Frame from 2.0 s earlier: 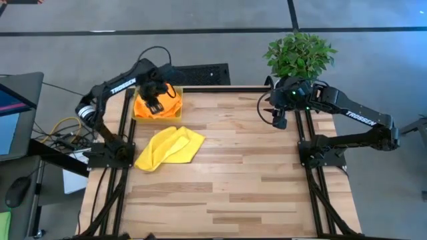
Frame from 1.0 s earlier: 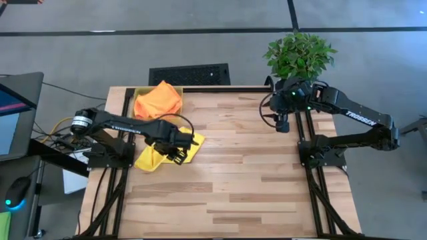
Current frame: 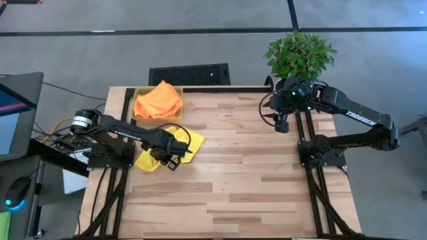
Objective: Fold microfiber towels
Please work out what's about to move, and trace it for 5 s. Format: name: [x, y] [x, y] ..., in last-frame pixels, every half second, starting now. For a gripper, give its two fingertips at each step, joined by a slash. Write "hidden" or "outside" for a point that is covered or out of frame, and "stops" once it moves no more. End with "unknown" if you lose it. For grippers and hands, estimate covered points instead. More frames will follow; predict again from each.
yellow microfiber towel: [169, 147] [177, 150] [181, 152] [182, 153] [184, 154] [188, 155] [189, 155] [190, 155] [191, 154] [201, 140] [212, 118]
robot's left gripper: [161, 158]/[164, 161] [176, 158]/[176, 158] [181, 161]/[181, 161] [185, 162]/[185, 162] [187, 162]/[187, 162] [190, 160]/[190, 160] [179, 160]/[179, 160] [183, 160]/[183, 160] [183, 159]/[183, 159] [192, 137]/[192, 137] [200, 102]/[200, 102]
robot's right gripper: [263, 116]/[263, 106] [245, 124]/[243, 114] [216, 140]/[212, 132] [204, 154]/[198, 147] [200, 156]/[194, 149] [202, 156]/[197, 149] [206, 152]/[203, 149] [203, 155]/[200, 152] [207, 148]/[207, 148] [224, 116]/[224, 116] [239, 94]/[239, 94]

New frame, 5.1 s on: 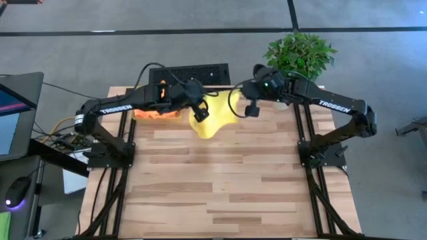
yellow microfiber towel: [214, 113] [227, 111] [233, 129] [232, 137] [233, 146] stops
robot's left gripper: [202, 96]/[202, 96] [213, 109]/[213, 109] [221, 143]/[221, 143] [223, 160]/[223, 160] [228, 174]/[228, 174] [223, 173]/[224, 177] [212, 178]/[214, 182] [211, 174]/[213, 178] [209, 170]/[213, 173] stops
robot's right gripper: [241, 89]/[241, 89] [249, 104]/[249, 103] [257, 133]/[257, 132] [262, 147]/[262, 147] [263, 158]/[263, 157] [265, 157]/[265, 157] [264, 154]/[264, 154] [264, 154]/[264, 154] [266, 154]/[265, 154] [267, 152]/[267, 151] [266, 151]/[265, 151]

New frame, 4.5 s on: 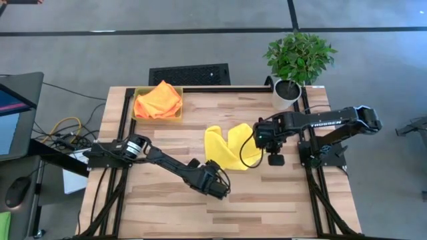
yellow microfiber towel: [233, 147] [232, 147] [231, 146] [230, 143] [230, 128] [232, 111] [235, 115] [236, 132] [233, 147] [236, 161] [235, 163]
robot's left gripper: [208, 170]/[211, 173] [210, 168]/[213, 171] [210, 169]/[210, 170] [199, 163]/[199, 163] [192, 131]/[192, 131] [195, 111]/[195, 111] [197, 87]/[197, 87] [199, 123]/[199, 123] [201, 164]/[201, 164] [204, 196]/[204, 196] [204, 191]/[204, 191]
robot's right gripper: [267, 152]/[267, 151] [266, 151]/[265, 151] [266, 151]/[265, 150] [262, 142]/[262, 141] [258, 110]/[259, 109] [267, 92]/[268, 91] [270, 79]/[270, 78] [270, 116]/[270, 116] [273, 148]/[273, 148] [275, 171]/[275, 170] [271, 169]/[271, 168]

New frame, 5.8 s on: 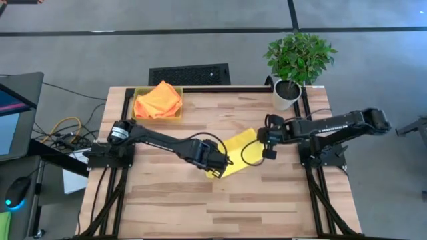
robot's left gripper: [208, 164]/[208, 164] [207, 156]/[209, 157] [202, 153]/[209, 156] [212, 164]/[216, 171] [206, 168]/[210, 174] [207, 174]/[213, 177] [193, 158]/[199, 160] [182, 165]/[189, 167] [205, 168]/[211, 167] [202, 168]/[207, 168] [205, 162]/[210, 161]
robot's right gripper: [262, 138]/[262, 137] [260, 137]/[260, 135] [258, 138]/[259, 130] [263, 157]/[261, 148] [261, 158]/[260, 149] [260, 158]/[259, 149] [260, 158]/[259, 149] [260, 158]/[259, 149] [260, 155]/[259, 146] stops

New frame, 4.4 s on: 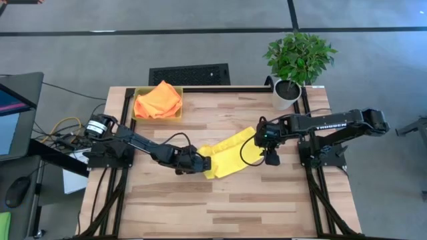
yellow microfiber towel: [233, 153] [233, 153] [235, 152] [245, 147] [250, 147] [254, 146] [255, 143] [255, 141] stops
robot's left gripper: [203, 168]/[208, 168] [204, 162]/[209, 161] [212, 158]/[212, 158] [227, 146]/[227, 146] [245, 140]/[245, 140] [258, 143]/[258, 143] [262, 136]/[262, 136] [261, 134]/[262, 134] [258, 128]/[262, 128] [236, 132]/[241, 133] [234, 135]/[239, 136]
robot's right gripper: [260, 155]/[259, 146] [259, 154]/[258, 146] [259, 151]/[259, 142] [261, 142]/[261, 133] [263, 135]/[264, 125] [268, 133]/[269, 124] stops

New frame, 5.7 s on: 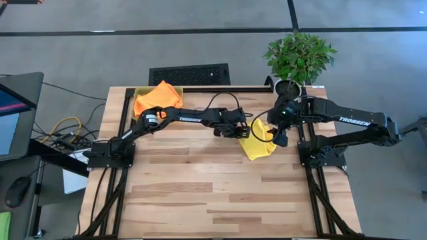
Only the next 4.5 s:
yellow microfiber towel: [256, 139] [255, 139] [253, 139] [225, 135] [197, 121] [185, 109] [177, 101] [167, 100] [161, 102] [160, 102]
robot's left gripper: [237, 136]/[242, 136] [239, 136]/[243, 137] [234, 135]/[235, 135] [211, 127]/[211, 127] [188, 110]/[188, 110] [168, 93]/[168, 93] [162, 89]/[162, 89] [151, 89]/[151, 89] [141, 96]/[141, 97] [136, 93]/[140, 96]
robot's right gripper: [267, 132]/[269, 123] [267, 131]/[268, 122] [267, 131]/[268, 122] [263, 128]/[265, 118] [255, 123]/[258, 114] [248, 122]/[250, 113] [249, 121]/[251, 111] [250, 117]/[253, 108] [248, 114]/[251, 105] [248, 114]/[251, 105]

